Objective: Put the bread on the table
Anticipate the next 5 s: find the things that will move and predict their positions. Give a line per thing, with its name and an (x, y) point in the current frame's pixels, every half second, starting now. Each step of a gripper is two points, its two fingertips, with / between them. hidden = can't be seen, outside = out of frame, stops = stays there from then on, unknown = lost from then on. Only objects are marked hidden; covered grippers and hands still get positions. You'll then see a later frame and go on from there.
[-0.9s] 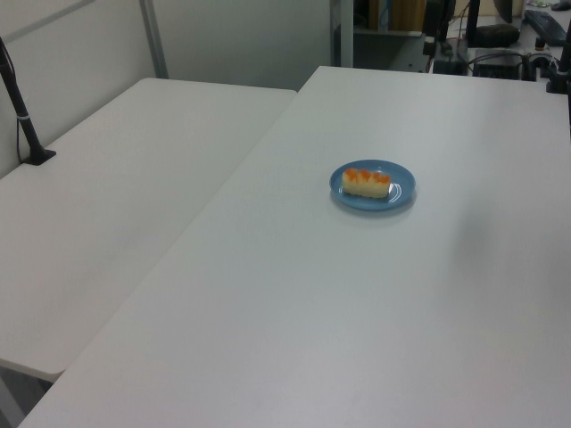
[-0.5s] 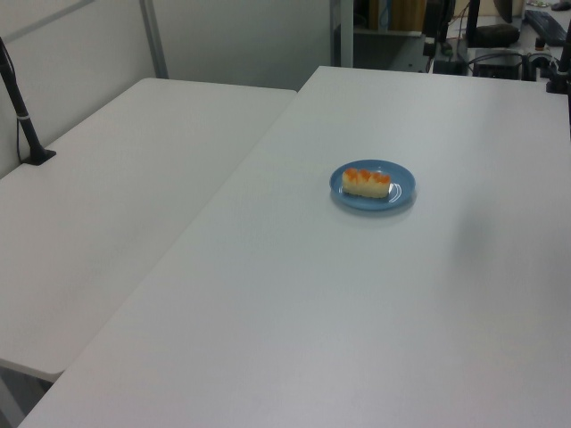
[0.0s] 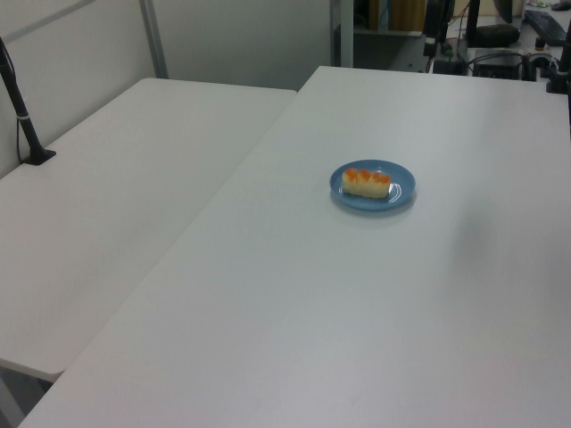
small bread loaf: (366, 183) (366, 183) (366, 183) (366, 183) (366, 183) (367, 177) (373, 148) (385, 118) (370, 131) (362, 137) (361, 137)
gripper: (439, 43)/(429, 57) (431, 57)/(422, 73) (412, 100)/(401, 118) (385, 143)/(370, 161) (370, 167)/(354, 184) (370, 181)/(361, 193) (374, 156)/(368, 163) (389, 114)/(385, 121) (368, 137)/(364, 145) (366, 130)/(357, 145) (379, 98)/(367, 114)

